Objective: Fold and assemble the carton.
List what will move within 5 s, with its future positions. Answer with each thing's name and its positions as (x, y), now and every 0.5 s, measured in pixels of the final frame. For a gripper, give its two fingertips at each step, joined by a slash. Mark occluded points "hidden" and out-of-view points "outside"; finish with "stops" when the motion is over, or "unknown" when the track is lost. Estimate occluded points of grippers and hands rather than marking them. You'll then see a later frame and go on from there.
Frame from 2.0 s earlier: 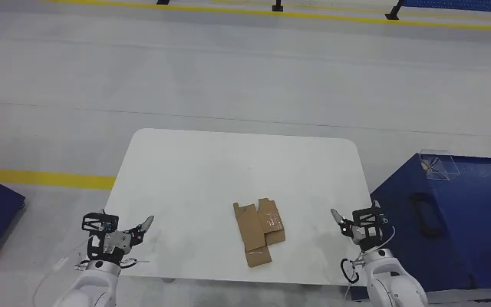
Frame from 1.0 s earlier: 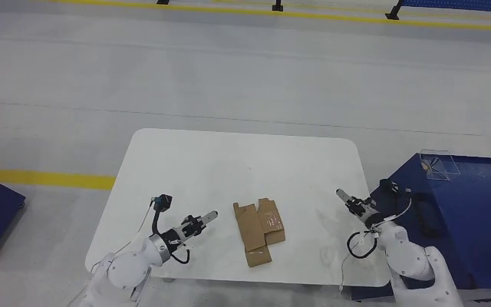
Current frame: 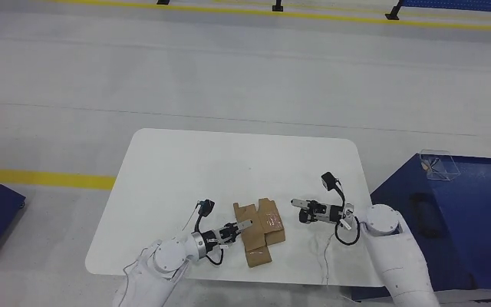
brown cardboard carton: (259, 230) (258, 231) (257, 231) (254, 229) (255, 228) (256, 221) (261, 219) (269, 205) (262, 201) (284, 213) (294, 193)
robot's left gripper: (235, 231)/(251, 221) (234, 232)/(250, 220) (233, 232)/(247, 219) (231, 234)/(248, 222) (248, 228)/(252, 225) (252, 220)/(252, 220) (251, 222)/(251, 222) (214, 219)/(206, 204) stops
robot's right gripper: (292, 201)/(299, 215) (274, 213)/(287, 223) (265, 216)/(273, 222) (273, 204)/(284, 216) (269, 208)/(279, 220) (284, 196)/(283, 211) (270, 212)/(269, 216) (283, 203)/(282, 203) (281, 203)/(281, 203) (276, 220)/(275, 220) (276, 176)/(277, 177)

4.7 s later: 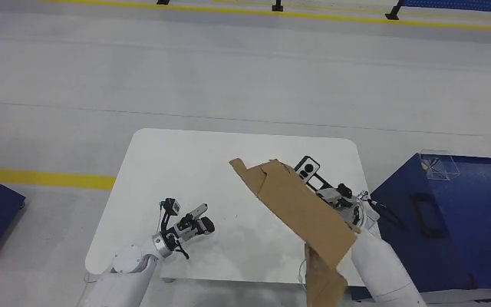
brown cardboard carton: (303, 219) (288, 175) (284, 168) (285, 180) (309, 152) (293, 156) (294, 192) (317, 187) (282, 185) (297, 181) (305, 182)
robot's right gripper: (318, 197)/(318, 198) (270, 176)/(270, 177) (303, 177)/(303, 178) (302, 192)/(301, 191) (335, 173)/(336, 172) (304, 181)/(304, 181) (298, 201)/(299, 201) (331, 201)/(330, 199) (299, 199)/(299, 198) (287, 209)/(286, 208) (301, 188)/(301, 188)

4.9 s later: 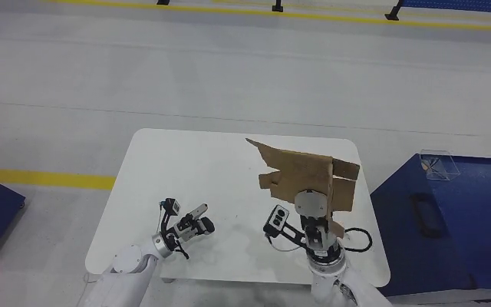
brown cardboard carton: (308, 178) (290, 199) (271, 220) (255, 237) (248, 237) (240, 197) (243, 201) (246, 204) (246, 217) (244, 237) (242, 256)
robot's left gripper: (213, 221)/(205, 204) (213, 221)/(205, 204) (209, 213)/(202, 198) (229, 240)/(221, 228) (234, 240)/(234, 239) (228, 205)/(228, 205) (244, 203)/(243, 203) (246, 204)/(241, 201) (210, 183)/(184, 173) (244, 212)/(221, 200) (241, 222)/(225, 209)
robot's right gripper: (310, 188)/(309, 188) (295, 177)/(295, 177) (291, 203)/(290, 203) (268, 232)/(268, 232) (261, 234)/(260, 236) (292, 221)/(272, 219) (277, 227)/(267, 215) (260, 220)/(260, 220) (254, 241)/(254, 241) (249, 267)/(249, 267) (250, 265)/(250, 265)

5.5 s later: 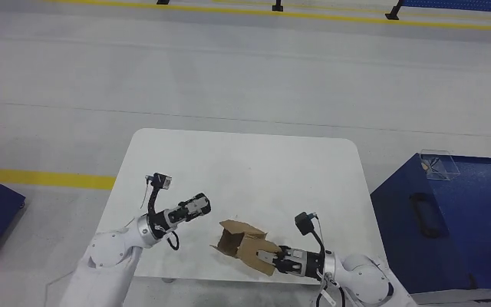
brown cardboard carton: (245, 245) (244, 249) (237, 249) (233, 242) (235, 232) (238, 228) (241, 226) (240, 226) (240, 227) (243, 230) (244, 231)
robot's left gripper: (210, 199)/(205, 200) (208, 227)/(232, 237) (230, 237)/(237, 240) (238, 222)/(238, 222) (248, 223)/(248, 222) (256, 236)/(256, 235) (255, 235)/(255, 235) (251, 230)/(251, 230) (256, 242)/(256, 241) stops
robot's right gripper: (255, 253)/(255, 253) (254, 259)/(254, 259) (253, 260)/(253, 259) (279, 232)/(278, 222) (284, 209)/(303, 203) (270, 225)/(295, 214) (260, 232)/(284, 221) (253, 236)/(280, 220) (262, 221)/(289, 212) (274, 210)/(297, 202) (262, 221)/(287, 212)

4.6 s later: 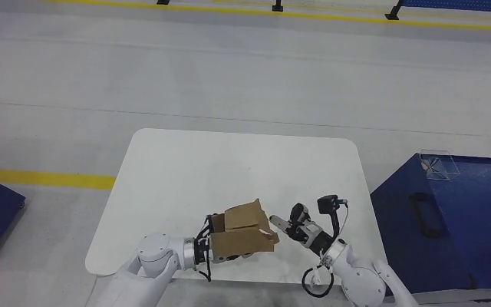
brown cardboard carton: (243, 231) (245, 231) (244, 230) (239, 223) (235, 217) (238, 220) stops
robot's left gripper: (256, 241)/(256, 241) (256, 238)/(256, 238) (262, 244)/(262, 244) (250, 227)/(250, 227) (254, 228)/(254, 228) (252, 226)/(252, 226) (252, 226)/(252, 226) (251, 223)/(251, 223) (253, 222)/(253, 222) (255, 226)/(255, 225) (254, 227)/(254, 227)
robot's right gripper: (270, 219)/(293, 209) (268, 219)/(290, 212) (259, 227)/(281, 218) (270, 218)/(290, 211) (253, 225)/(277, 218) (270, 201)/(297, 199) (250, 212)/(282, 204) (265, 200)/(296, 197) (255, 223)/(279, 222) (261, 213)/(283, 212) (254, 217)/(280, 214)

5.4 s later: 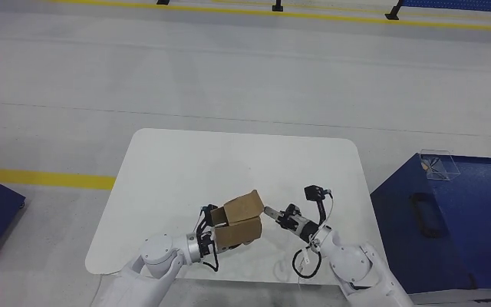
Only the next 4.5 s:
brown cardboard carton: (238, 220) (238, 217) (253, 207) (244, 212) (235, 225) (236, 229) stops
robot's left gripper: (255, 227)/(255, 227) (258, 224)/(258, 224) (266, 215)/(266, 215) (260, 214)/(260, 214) (245, 244)/(242, 239) (242, 244)/(225, 200) (239, 248)/(235, 200) (207, 241)/(224, 201) (176, 239)/(213, 218) (186, 242)/(229, 228)
robot's right gripper: (263, 209)/(286, 211) (269, 202)/(286, 205) (301, 187)/(305, 197) (328, 181)/(329, 198) (326, 183)/(327, 200) (326, 183)/(327, 200) (326, 183)/(327, 200) (288, 195)/(312, 210) (256, 203)/(292, 208) (241, 217)/(278, 217)

